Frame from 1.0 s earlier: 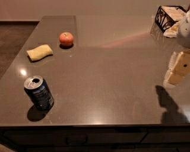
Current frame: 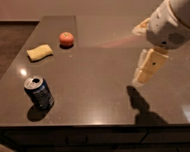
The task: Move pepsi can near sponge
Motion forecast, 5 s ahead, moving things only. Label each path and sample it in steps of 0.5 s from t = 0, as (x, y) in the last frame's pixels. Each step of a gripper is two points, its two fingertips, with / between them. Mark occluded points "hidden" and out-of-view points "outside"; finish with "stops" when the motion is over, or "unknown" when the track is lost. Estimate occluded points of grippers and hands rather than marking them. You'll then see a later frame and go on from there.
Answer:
blue pepsi can: (39, 93) (39, 93) (39, 93) (39, 93) (39, 93) (39, 93) (39, 93) (41, 83) (44, 66) (48, 50) (49, 43)
robot gripper: (137, 84)/(134, 31) (106, 94)/(104, 40) (76, 104)/(75, 49) (58, 111)/(59, 61) (43, 116)/(46, 69) (37, 111)/(42, 67) (34, 99)/(38, 80) (35, 88)/(41, 70) (38, 69)/(44, 54) (42, 52)/(48, 39) (42, 44)/(49, 32)

